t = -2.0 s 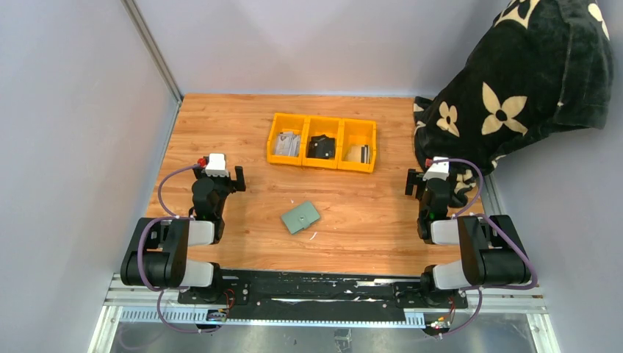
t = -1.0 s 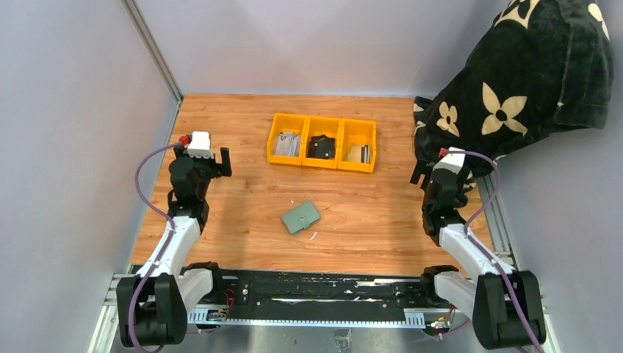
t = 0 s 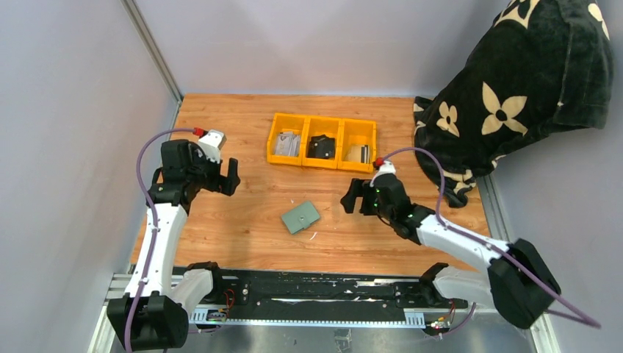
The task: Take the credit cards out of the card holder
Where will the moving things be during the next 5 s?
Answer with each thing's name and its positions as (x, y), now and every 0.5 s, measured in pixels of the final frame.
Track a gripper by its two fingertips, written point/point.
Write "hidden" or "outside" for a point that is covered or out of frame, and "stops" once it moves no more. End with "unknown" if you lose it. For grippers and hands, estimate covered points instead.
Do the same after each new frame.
green card holder: (300, 217) (300, 217) (299, 217) (293, 214) (285, 204) (279, 195) (279, 192) (279, 186) (278, 188) (279, 190) (280, 178)
robot's left gripper: (214, 169)/(239, 179) (218, 176)/(242, 188) (221, 176)/(244, 188) (235, 181)/(256, 195) (254, 183)/(269, 201) (263, 185)/(273, 201) (270, 196)/(270, 197) (269, 190)/(269, 191) (268, 191)/(269, 192) (266, 179)/(275, 194) (270, 182)/(272, 187)
robot's right gripper: (342, 199)/(366, 199) (311, 211)/(326, 209) (305, 215)/(313, 214) (302, 213)/(302, 213) (298, 187)/(298, 186) (292, 189)/(292, 189) (291, 185)/(292, 183) (292, 184)/(304, 171) (284, 180)/(287, 177) (287, 179)/(288, 177) (290, 170)/(292, 167)

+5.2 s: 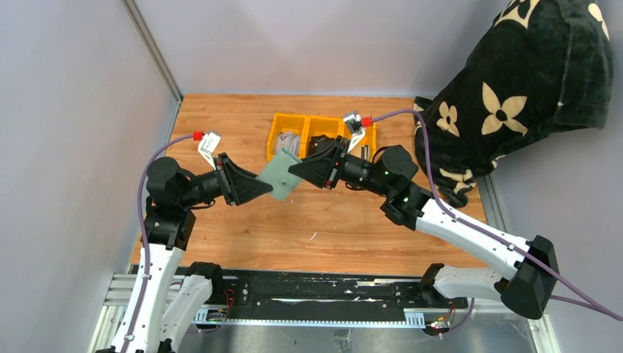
green card holder: (280, 175) (278, 171) (264, 165) (256, 163) (256, 164) (255, 163) (257, 161) (260, 162) (263, 162) (266, 164) (282, 176)
robot's left gripper: (270, 182)/(272, 185) (266, 178)/(269, 181) (246, 167)/(250, 169) (245, 172)/(250, 174) (246, 174)/(250, 176) (245, 171)/(250, 173) (245, 168)/(249, 170) (247, 167)/(250, 169) (249, 167)/(252, 170) (250, 168)/(253, 171) (237, 162)/(253, 174)
robot's right gripper: (289, 168)/(291, 165) (283, 168)/(295, 159) (274, 179)/(294, 175) (260, 174)/(278, 176) (256, 170)/(270, 173) (261, 168)/(267, 171) (262, 167)/(267, 168) (265, 180)/(274, 180) (273, 178)/(282, 176) (270, 183)/(271, 182) (285, 177)/(285, 177)

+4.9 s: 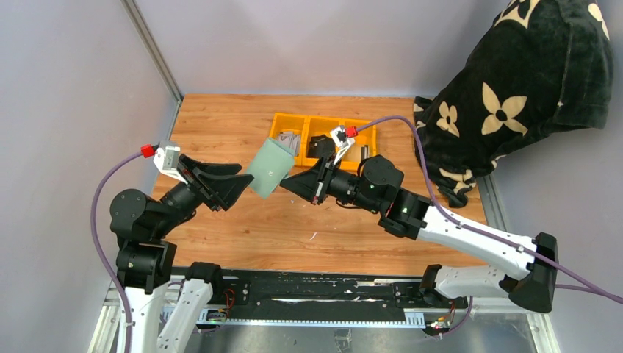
green card holder: (269, 167) (317, 200) (297, 215) (296, 229) (289, 240) (276, 247) (263, 253) (266, 246) (270, 238) (277, 228) (276, 225)
robot's left gripper: (241, 164)/(252, 173) (242, 170)/(260, 191) (249, 188)/(261, 216) (256, 198)/(263, 227) (257, 202)/(262, 227) (261, 208)/(264, 249) (260, 217)/(261, 260) (261, 241)/(260, 246) (258, 222)/(258, 222) (258, 211)/(258, 211) (256, 204)/(261, 220)
robot's right gripper: (282, 180)/(282, 180) (294, 184)/(294, 184) (290, 202)/(290, 202) (285, 222)/(285, 221) (287, 227)/(287, 227) (261, 234)/(261, 234) (251, 244)/(251, 244) (252, 250)/(252, 249) (284, 236)/(284, 203) (293, 244)/(292, 208) (276, 216)/(276, 216)

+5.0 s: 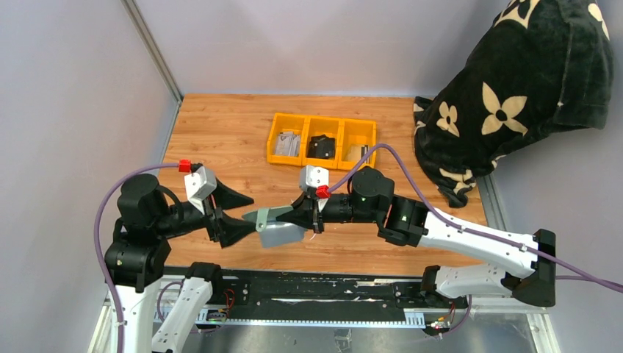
green card holder: (276, 225) (271, 241) (269, 235) (268, 232) (267, 231) (267, 230) (267, 219) stops
robot's left gripper: (255, 201)/(262, 224) (259, 209)/(264, 239) (254, 202)/(264, 232) (258, 209)/(264, 227) (261, 219)/(264, 232) (263, 220)/(263, 220) (264, 205)/(264, 205) (265, 205)/(265, 205) (265, 205)/(265, 205) (265, 208)/(265, 208) (264, 214)/(264, 214)
robot's right gripper: (276, 216)/(276, 216) (270, 230)/(270, 230) (266, 228)/(266, 228) (265, 228)/(265, 228) (267, 230)/(267, 230) (279, 243)/(276, 232) (297, 255)/(292, 238) (301, 254)/(296, 235) (291, 239)/(290, 223) (283, 223)/(284, 205) (270, 214)/(270, 211)

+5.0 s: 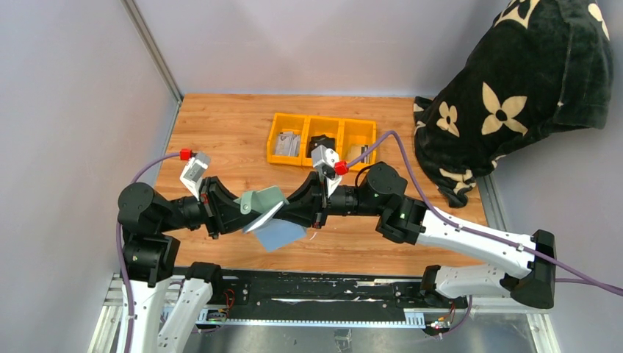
robot's left gripper: (264, 214)/(264, 214) (256, 195)/(263, 218) (256, 215)/(260, 240) (253, 206)/(253, 206) (261, 195)/(261, 195) (262, 196)/(262, 196) (262, 193)/(262, 193) (262, 199)/(262, 199) (257, 193)/(260, 210) (243, 193)/(253, 223) (250, 207)/(250, 208)
robot's right gripper: (270, 214)/(270, 211) (277, 215)/(277, 215) (271, 211)/(271, 211) (266, 226)/(267, 214) (297, 249)/(295, 233) (293, 237)/(294, 231) (290, 223)/(292, 216) (280, 204)/(282, 194) (278, 200)/(278, 200) (276, 201)/(276, 201) (269, 210)/(269, 204)

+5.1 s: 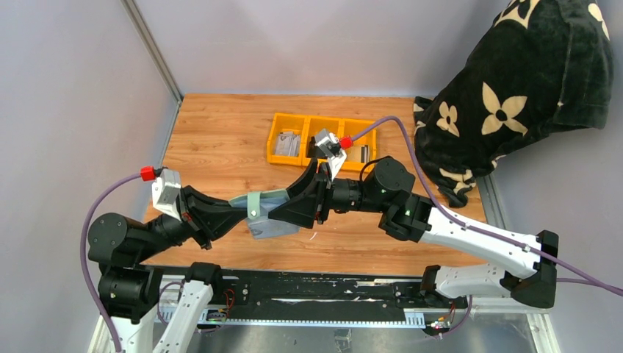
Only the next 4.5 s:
green card holder: (267, 214) (273, 212) (276, 220) (273, 218) (270, 215) (266, 210) (262, 204) (263, 212) (265, 214) (254, 201)
robot's left gripper: (251, 207)/(251, 207) (257, 203)/(257, 203) (258, 209)/(258, 209) (256, 207)/(261, 229) (256, 206)/(262, 232) (258, 210)/(262, 230) (262, 218)/(263, 221) (263, 221)/(263, 224) (263, 224)/(263, 231) (257, 210)/(263, 234)
robot's right gripper: (268, 215)/(269, 204) (283, 229)/(281, 203) (268, 210)/(268, 210) (263, 223)/(263, 223) (261, 209)/(261, 209) (270, 196)/(270, 196) (267, 186)/(267, 185) (259, 204)/(259, 193) (263, 207)/(263, 206) (262, 194)/(262, 194)

